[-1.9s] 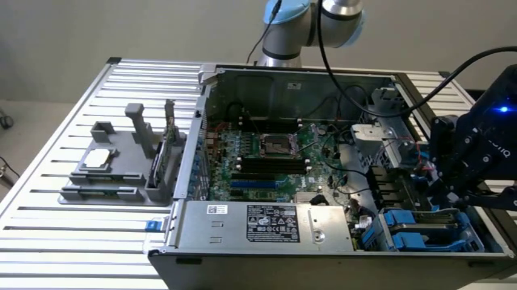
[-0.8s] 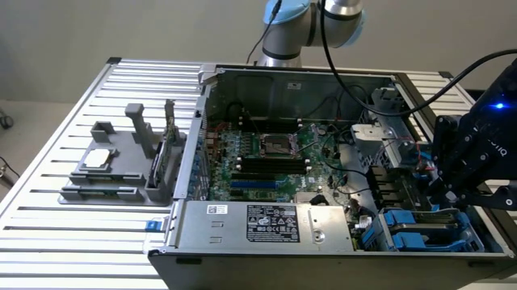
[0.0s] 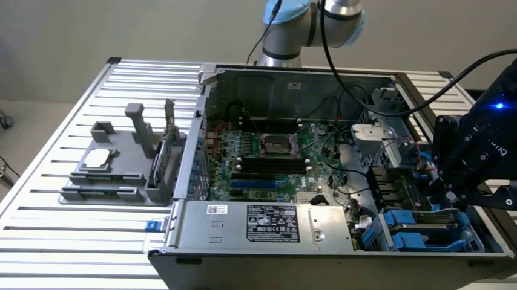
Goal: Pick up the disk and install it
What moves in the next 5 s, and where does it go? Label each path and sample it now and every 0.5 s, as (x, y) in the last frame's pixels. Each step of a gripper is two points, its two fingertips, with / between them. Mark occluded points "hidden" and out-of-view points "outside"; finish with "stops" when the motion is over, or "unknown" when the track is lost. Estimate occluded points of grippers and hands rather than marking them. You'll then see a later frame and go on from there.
gripper: (431, 203)/(429, 199) (431, 204)/(429, 199) (432, 205)/(430, 201) (432, 205)/(430, 201) (434, 205)/(431, 201) (436, 208)/(434, 204) (436, 210)/(433, 206) (434, 211)/(431, 207) stops

